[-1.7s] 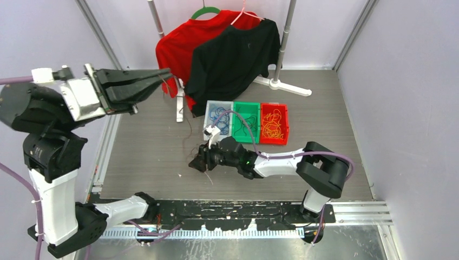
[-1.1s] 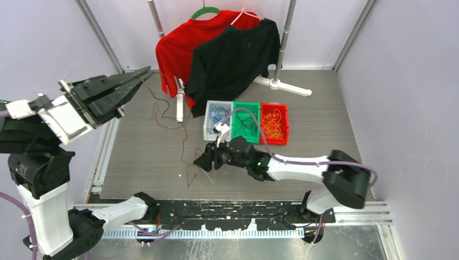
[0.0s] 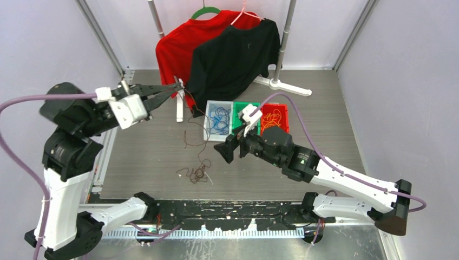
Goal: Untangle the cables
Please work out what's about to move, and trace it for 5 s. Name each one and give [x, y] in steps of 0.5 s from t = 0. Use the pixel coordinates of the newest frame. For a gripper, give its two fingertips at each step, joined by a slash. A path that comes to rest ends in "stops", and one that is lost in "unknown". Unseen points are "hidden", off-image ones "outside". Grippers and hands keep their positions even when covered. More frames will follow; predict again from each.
brown cable: [197, 128] [229, 116] [250, 109] [249, 112] [249, 113] [249, 116] [247, 120] stops
robot's left gripper: [184, 83]/[185, 84] [228, 72]/[228, 73] [250, 63]/[250, 64] [252, 49]/[252, 49] [252, 80]/[252, 81] [249, 89]/[250, 90] [242, 102]/[242, 103] [246, 111]/[247, 112] [241, 110]/[246, 122] [237, 99]/[244, 117] [194, 89]/[206, 105]
robot's right gripper: [215, 145]/[232, 130] [270, 124]/[293, 126] [283, 129]/[306, 133] [283, 129]/[306, 134] [283, 130]/[306, 134] [282, 131]/[305, 135] [283, 132]/[305, 136] [273, 135]/[294, 138] [274, 135]/[294, 140] [268, 132]/[289, 135] [227, 151]/[245, 144]

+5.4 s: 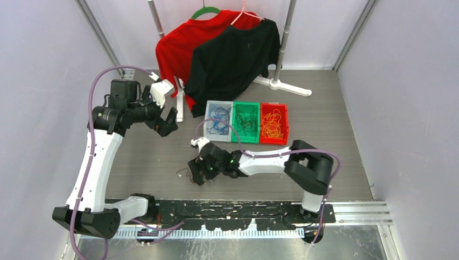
brown cable: [195, 174] [194, 176] [199, 151] [203, 152] [206, 153] [231, 132] [247, 118] stops
robot's left gripper: [162, 111]/[178, 127] [167, 120]/[181, 134] [177, 130]/[189, 144] [188, 144]/[194, 157] [190, 147]/[191, 148] [183, 145]/[185, 148] [168, 132]/[183, 146] [161, 124]/[179, 136] [148, 114]/[168, 120] [156, 132]/[173, 133] [159, 132]/[177, 135]
robot's right gripper: [195, 179]/[209, 169] [201, 172]/[202, 171] [204, 145]/[204, 145] [199, 146]/[199, 146] [206, 144]/[206, 143] [226, 133]/[226, 133] [257, 105]/[258, 105] [241, 114]/[256, 112] [285, 93]/[309, 101] [320, 132]/[337, 146] [305, 127]/[323, 137]

